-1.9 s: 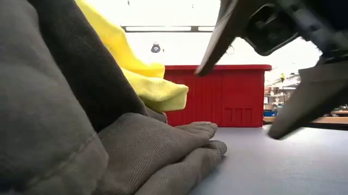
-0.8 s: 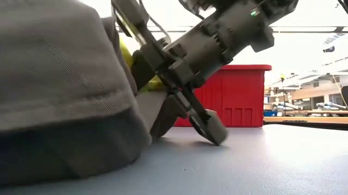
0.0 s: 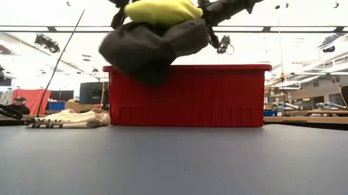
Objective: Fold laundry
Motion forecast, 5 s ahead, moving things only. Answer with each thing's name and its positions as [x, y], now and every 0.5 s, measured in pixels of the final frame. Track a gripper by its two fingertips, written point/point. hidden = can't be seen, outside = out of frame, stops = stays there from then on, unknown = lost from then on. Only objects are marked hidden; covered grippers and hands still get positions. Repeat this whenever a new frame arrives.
yellow folded garment: [163, 12] [172, 60] hidden hidden hidden hidden hidden hidden hidden hidden hidden
robot's left gripper: [153, 19]/[154, 17] [163, 58]/[164, 57] [152, 77]/[159, 71] [154, 29]/[155, 23] [150, 41]/[149, 40] [160, 69]/[160, 69] [155, 75]/[155, 75] [169, 36]/[169, 36] [199, 5]/[199, 5] outside [128, 19]/[128, 18]
robot's right gripper: [178, 31]/[180, 35] [185, 67]/[186, 69] [198, 75]/[206, 86] [203, 33]/[206, 42] [230, 39]/[230, 41] [225, 82]/[225, 82] [218, 74]/[218, 74] [213, 28]/[213, 29] outside outside outside

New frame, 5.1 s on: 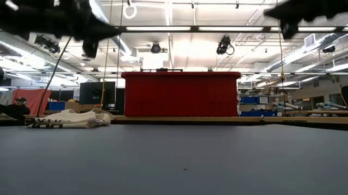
robot's left gripper: [123, 28]/[123, 28] [113, 42]/[112, 42] [94, 50]/[94, 49] [93, 55]/[93, 54] [95, 61]/[95, 61] stops
robot's right gripper: [262, 13]/[262, 14] [267, 32]/[266, 32] [280, 39]/[280, 39] [279, 40]/[279, 40] [286, 43]/[285, 44] stops

